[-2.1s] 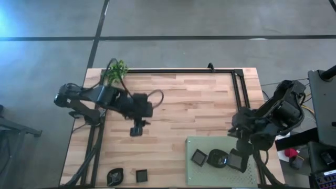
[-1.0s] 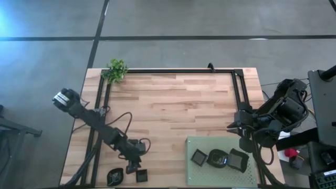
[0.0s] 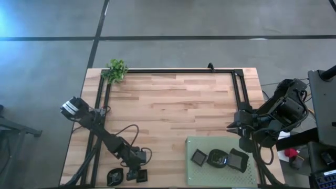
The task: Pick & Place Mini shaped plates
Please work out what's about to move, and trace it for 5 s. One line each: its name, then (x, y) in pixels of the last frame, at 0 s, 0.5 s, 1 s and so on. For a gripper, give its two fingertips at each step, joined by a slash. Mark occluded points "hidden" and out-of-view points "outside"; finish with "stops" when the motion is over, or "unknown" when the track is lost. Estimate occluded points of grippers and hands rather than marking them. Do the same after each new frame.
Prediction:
small black square dish: (142, 176) (145, 171) (148, 165) (162, 130) (175, 105) (183, 101) (187, 99) stops
robot's left gripper: (139, 169)/(139, 174) (139, 173)/(139, 173) (144, 163)/(144, 163) (156, 128)/(156, 128) (171, 101)/(171, 101) (178, 98)/(178, 98) (180, 96)/(180, 96) (182, 95)/(182, 95) (182, 95)/(182, 95) stops
robot's right gripper: (227, 131)/(227, 128) (227, 131)/(227, 128) (224, 124)/(224, 121) (220, 114)/(221, 112) (210, 111)/(212, 107) (200, 102)/(202, 98) (198, 100)/(200, 97) (195, 99)/(196, 96) (194, 97)/(195, 95) stops

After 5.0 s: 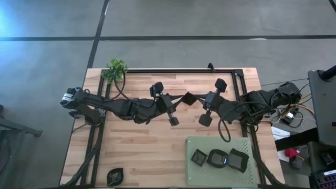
small black square dish: (189, 99) (191, 98) (196, 123) (198, 139) (197, 148) (197, 155) (198, 156) stops
robot's left gripper: (183, 95)/(184, 97) (181, 99)/(183, 103) (172, 100)/(174, 104) (163, 100)/(165, 105) (161, 98)/(162, 103) (164, 106)/(164, 110) (165, 117)/(164, 122) (165, 117)/(164, 122) (161, 118)/(160, 122) (140, 124)/(139, 128) (122, 147)/(121, 151)
robot's right gripper: (195, 96)/(195, 96) (196, 95)/(196, 95) (201, 111)/(201, 111) (205, 143)/(205, 143) (206, 153)/(206, 153) (203, 152)/(203, 152) (204, 154)/(204, 154) (205, 155)/(206, 154) (205, 157)/(208, 154) (204, 143)/(205, 140) (206, 132)/(206, 129)

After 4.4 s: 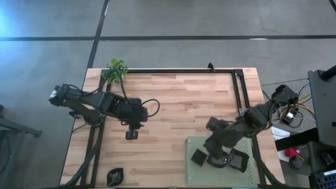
black leaf-shaped dish: (115, 177) (115, 177) (115, 177) (115, 177) (115, 177) (115, 177) (115, 178) (115, 179) (124, 163) (141, 132) (161, 106)
robot's left gripper: (144, 122)/(144, 126) (125, 143)/(124, 147) (117, 164)/(117, 167) (119, 168)/(119, 171) (119, 167)/(119, 170) (121, 170)/(120, 174) (120, 171)/(120, 173) (120, 174)/(120, 174) (128, 156)/(128, 156) (142, 123)/(142, 123) (162, 96)/(162, 96)
robot's right gripper: (204, 147)/(206, 144) (205, 132)/(205, 130) (206, 127)/(206, 124) (206, 127)/(206, 125) (206, 127)/(206, 125) (206, 127)/(206, 125) (206, 127)/(206, 125) (206, 127)/(206, 125) (204, 119)/(204, 117) (196, 113)/(196, 111) (186, 111)/(188, 106)

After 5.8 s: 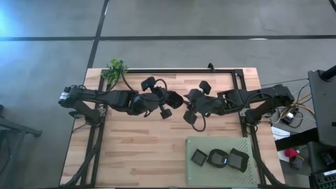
black leaf-shaped dish: (174, 100) (175, 101) (176, 102) (182, 106) (192, 116) (212, 144) (217, 154) (217, 156) stops
robot's left gripper: (172, 92)/(172, 92) (173, 92)/(173, 92) (173, 92)/(173, 92) (172, 90)/(174, 95) (166, 90)/(168, 95) (166, 97)/(167, 103) (165, 99)/(167, 104) stops
robot's right gripper: (182, 100)/(184, 96) (183, 97)/(183, 97) (183, 97)/(183, 97) (183, 97)/(183, 97) (194, 111)/(194, 111) (211, 137)/(211, 137) (215, 146)/(215, 146) (215, 151)/(215, 150) (216, 151)/(215, 150) (217, 152)/(216, 149) (217, 149)/(217, 149)

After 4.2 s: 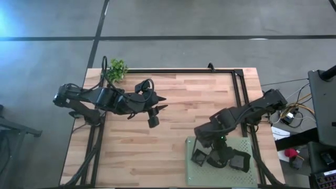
robot's left gripper: (165, 99)/(167, 104) (165, 99)/(167, 104) (160, 99)/(160, 99) (141, 95)/(141, 95) (123, 93)/(123, 93) (108, 89)/(108, 89) (96, 85)/(96, 85) (95, 85)/(95, 85) (105, 87)/(105, 87) (120, 96)/(120, 96) (129, 103)/(129, 103)
robot's right gripper: (216, 152)/(215, 149) (218, 151)/(217, 149) (213, 142)/(213, 142) (215, 121)/(214, 121) (227, 107)/(227, 107) (234, 100)/(234, 100) (239, 96)/(239, 96) (247, 91)/(247, 91) (250, 90)/(250, 90) (238, 96)/(238, 96) (226, 102)/(226, 102)

